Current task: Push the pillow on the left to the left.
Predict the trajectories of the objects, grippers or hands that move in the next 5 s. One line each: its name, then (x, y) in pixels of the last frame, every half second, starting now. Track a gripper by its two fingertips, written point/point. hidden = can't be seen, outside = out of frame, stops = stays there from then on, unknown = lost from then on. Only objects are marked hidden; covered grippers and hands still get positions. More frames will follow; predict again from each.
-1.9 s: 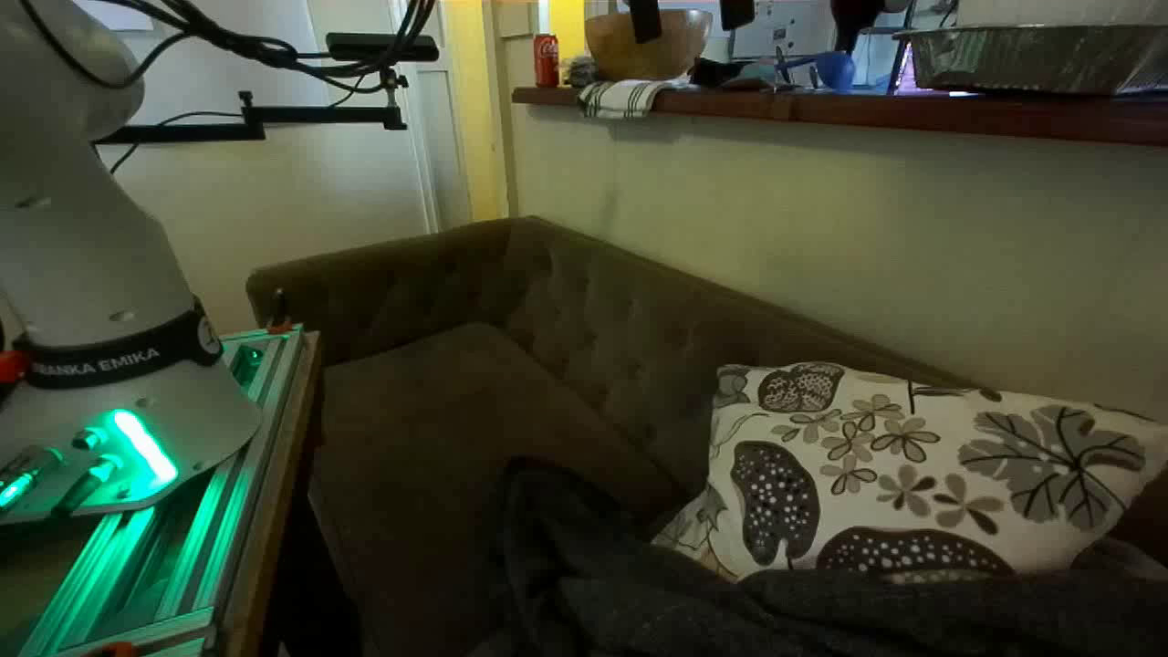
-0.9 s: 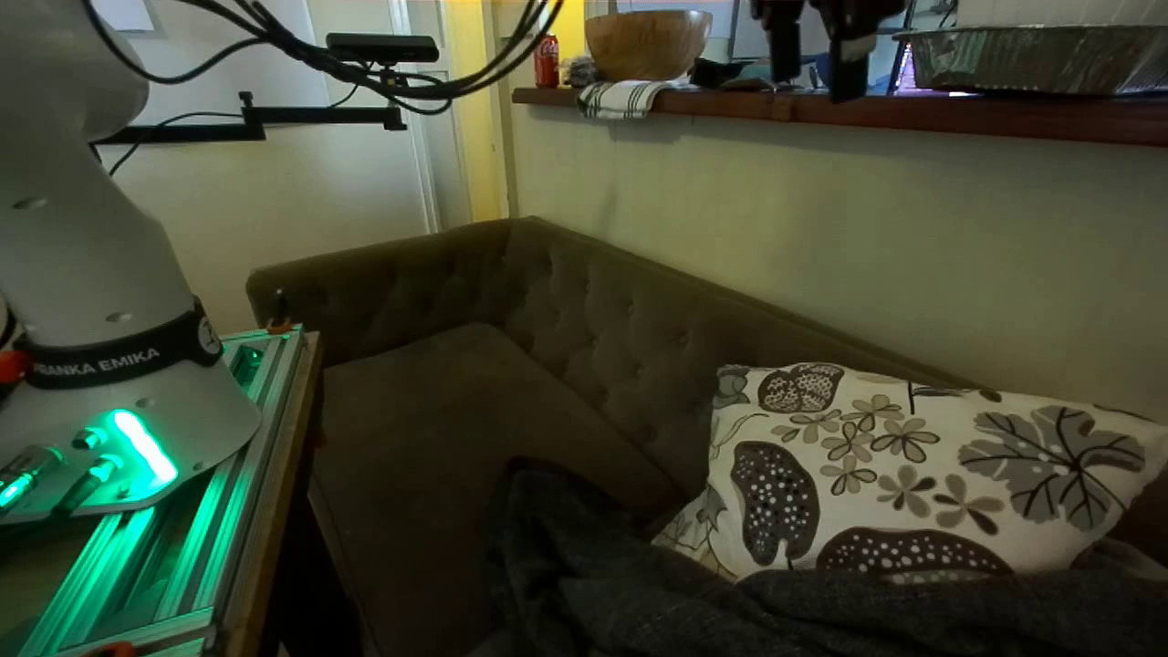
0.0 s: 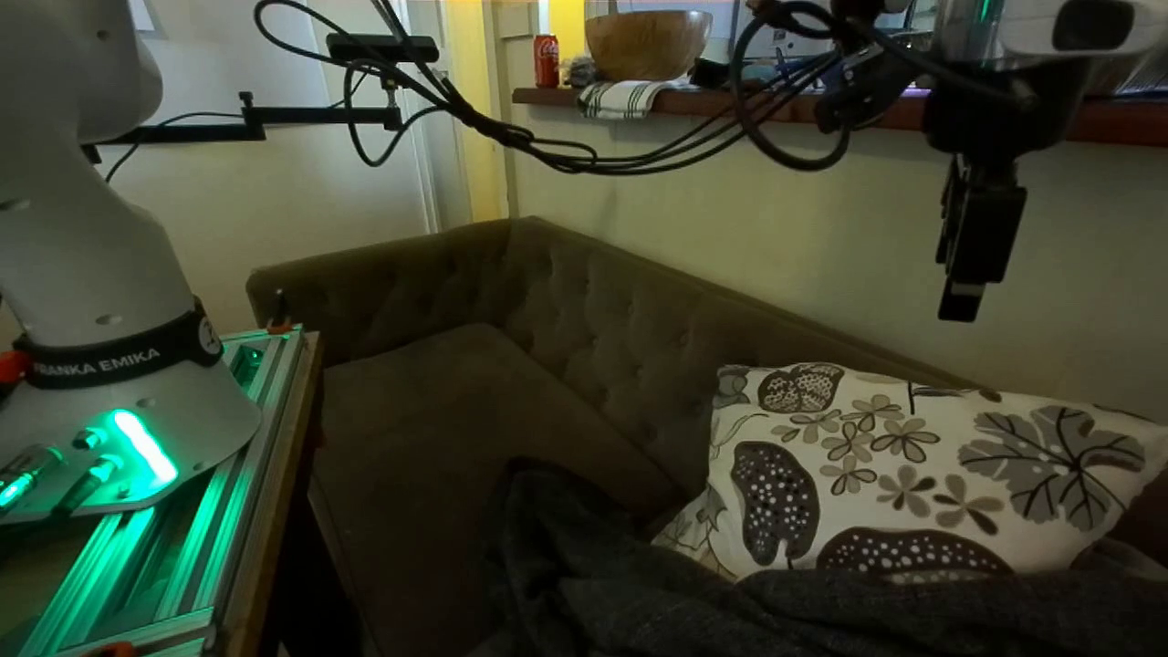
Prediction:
white leaf-patterned pillow: (903, 505) (903, 505) (903, 505) (903, 505) (903, 505) (905, 506) (910, 507) (901, 501) (885, 486) (889, 495) (898, 509)
dark grey blanket: (766, 599) (766, 599) (766, 599) (766, 599) (766, 599) (766, 599) (766, 599) (769, 597) (781, 590) (741, 595) (712, 602)
gripper: (959, 316)/(954, 265) (971, 326)/(965, 274) (1028, 357)/(1023, 305) (1055, 398)/(1057, 346) (1057, 438)/(1059, 384) (1043, 452)/(1047, 399) (1041, 471)/(1044, 427) (1020, 453)/(1024, 437) (976, 415)/(977, 410) (903, 302)/(903, 298) (851, 230)/(850, 226)

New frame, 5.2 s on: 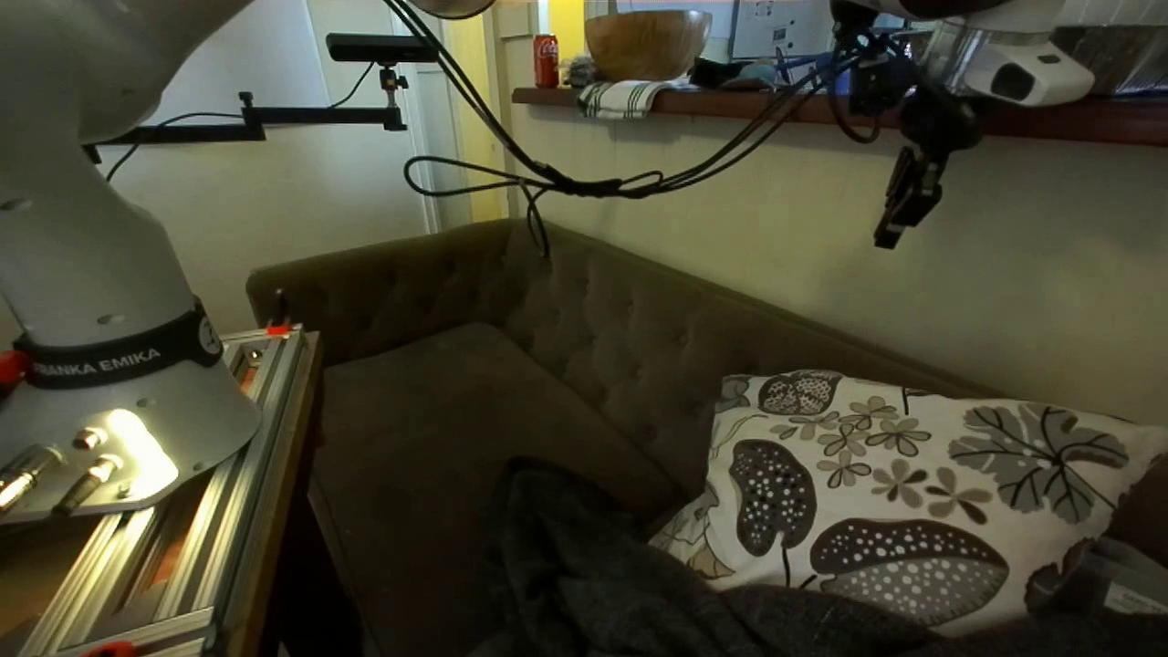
white leaf-patterned pillow: (898, 509) (898, 509) (899, 510) (901, 511) (900, 508) (898, 503) (895, 496) (884, 477) (867, 457) (848, 441) (868, 474)
dark grey blanket: (712, 602) (712, 602) (712, 602) (712, 602) (714, 602) (719, 601) (729, 599) (768, 590) (793, 578) (801, 568) (725, 582)
gripper: (881, 245)/(881, 239) (1025, 333)/(1031, 301) (1028, 419)/(1049, 374) (1020, 457)/(1036, 419) (1024, 461)/(1030, 445) (1024, 453)/(1025, 450) (1018, 418)/(1019, 415) (998, 383)/(999, 381) (952, 335)/(953, 333) (906, 301)/(906, 299) (851, 262)/(851, 259)

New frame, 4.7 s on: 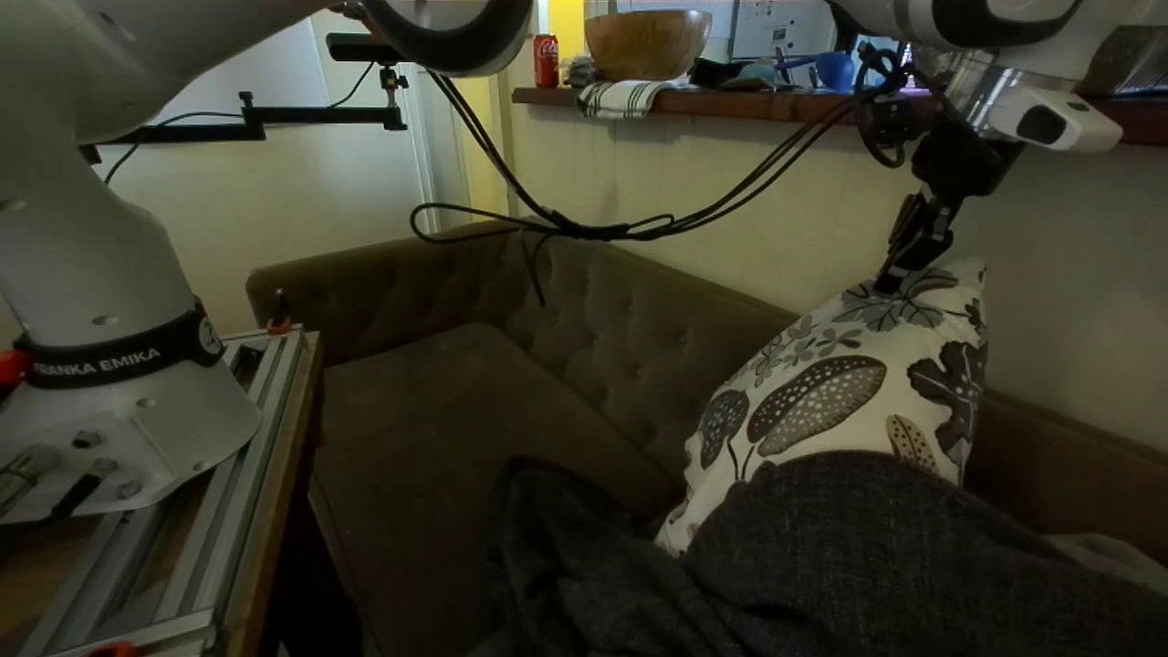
white leaf-patterned pillow: (840, 436) (893, 506) (896, 511) (896, 511) (896, 511) (892, 511) (873, 508) (838, 493) (794, 468) (804, 486) (836, 513)
dark grey blanket: (801, 566) (657, 597) (648, 599) (648, 599) (648, 599) (649, 599) (657, 599) (698, 591) (760, 580) (694, 586) (615, 593)
gripper: (885, 292)/(885, 289) (830, 231)/(829, 229) (925, 262)/(922, 250) (1123, 420)/(1124, 376) outside outside (1063, 503)/(1063, 502) (979, 423)/(979, 422) (868, 353)/(868, 353) (761, 309)/(761, 308) (727, 292)/(727, 292)

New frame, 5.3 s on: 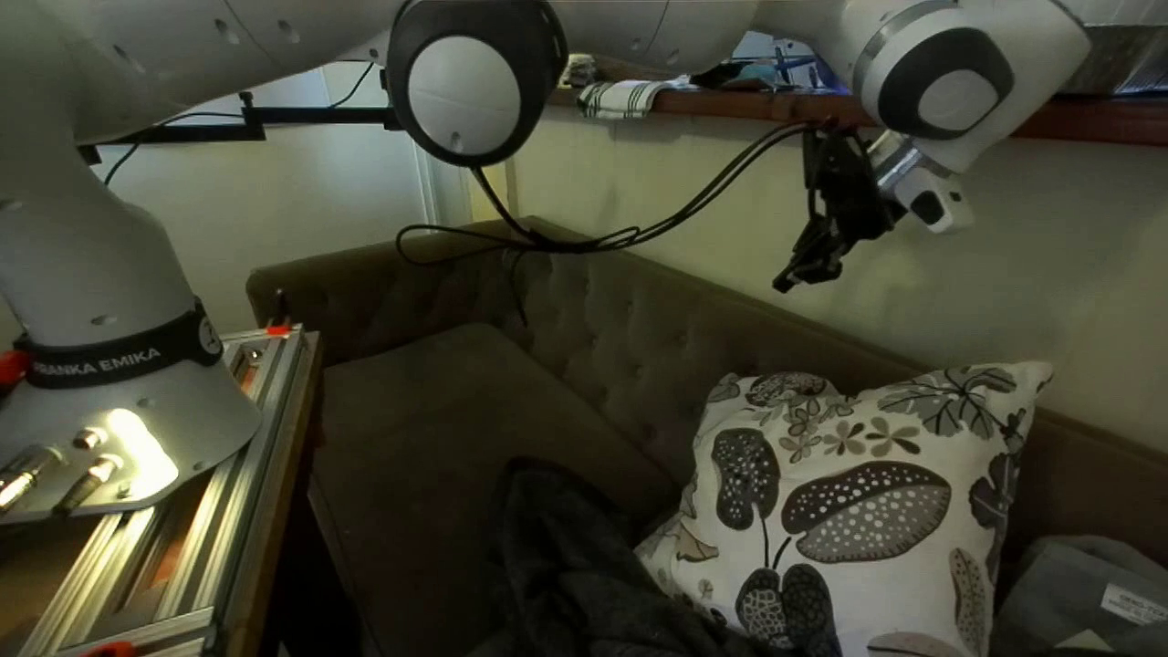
white leaf-patterned pillow: (845, 518) (845, 518) (845, 518) (845, 518) (828, 511) (806, 500) (777, 471) (757, 448) (732, 430) stops
dark grey blanket: (606, 591) (606, 591) (606, 591) (606, 591) (634, 595) (675, 598) (759, 582) (775, 559) (771, 536) (760, 532) (745, 547)
gripper: (778, 291)/(778, 291) (898, 303)/(898, 303) (986, 436)/(987, 435) (995, 564)/(995, 564) (955, 572)/(955, 571) (880, 492)/(880, 491) (825, 424)/(825, 423) (782, 380)/(782, 379) (731, 342)/(731, 341) (694, 312)/(694, 312) (743, 307)/(743, 306)

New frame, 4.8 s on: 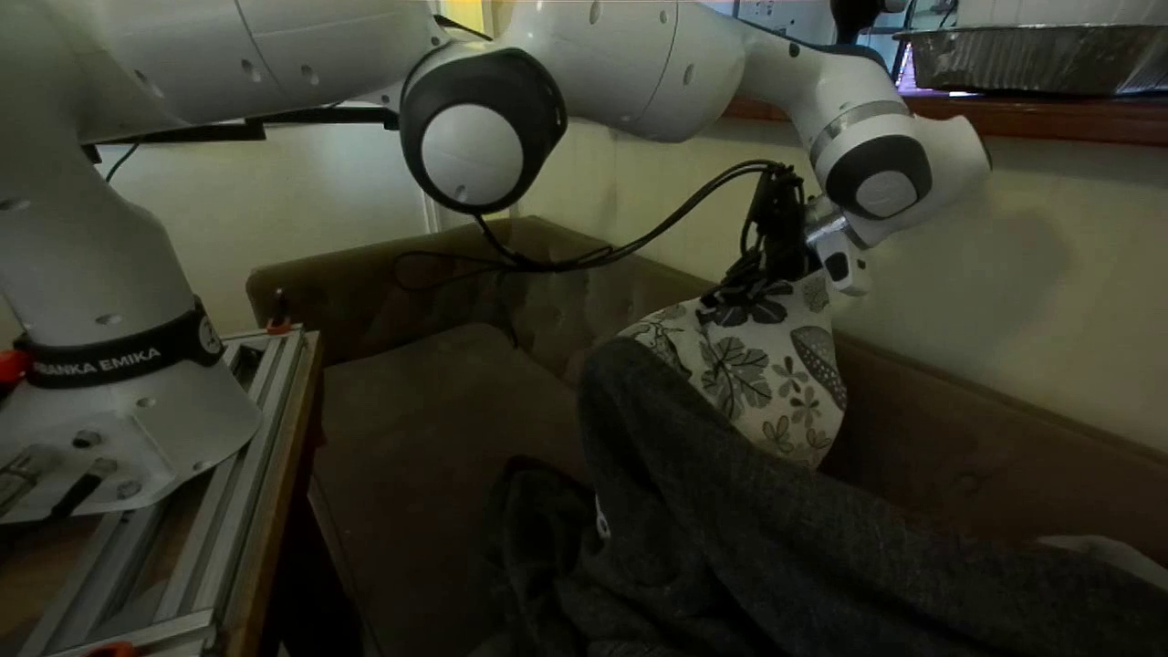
white leaf-patterned pillow: (712, 416) (747, 446) (781, 478) (779, 477) (755, 458) (719, 433) (675, 413) (651, 405) stops
dark grey blanket: (754, 529) (733, 573) (726, 597) (727, 596) (734, 581) (744, 547) (726, 525) (650, 540) stops
gripper: (702, 305)/(702, 304) (834, 308)/(834, 307) (960, 415)/(960, 414) (912, 487)/(912, 487) (851, 438)/(852, 437) (786, 365)/(786, 365) (710, 325)/(710, 324) (673, 299)/(673, 299) (757, 295)/(757, 295) (898, 346)/(901, 336) (993, 378)/(971, 337)

